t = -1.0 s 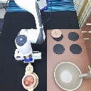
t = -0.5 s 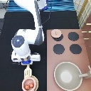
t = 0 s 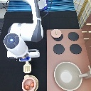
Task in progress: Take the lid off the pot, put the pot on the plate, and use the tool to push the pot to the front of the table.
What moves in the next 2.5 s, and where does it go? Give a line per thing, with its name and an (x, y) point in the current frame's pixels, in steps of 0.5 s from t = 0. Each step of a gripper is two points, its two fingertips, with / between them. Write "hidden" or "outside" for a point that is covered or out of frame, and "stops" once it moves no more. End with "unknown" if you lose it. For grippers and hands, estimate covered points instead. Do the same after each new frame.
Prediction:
cream slotted spatula: (27, 65) (28, 61) (29, 57) (30, 54) (30, 52) (31, 50)
gripper: (26, 58)/(28, 58) (26, 52)/(28, 52) (27, 49)/(29, 48) (29, 47)/(31, 47) (31, 45)/(33, 45) (28, 45)/(33, 45)

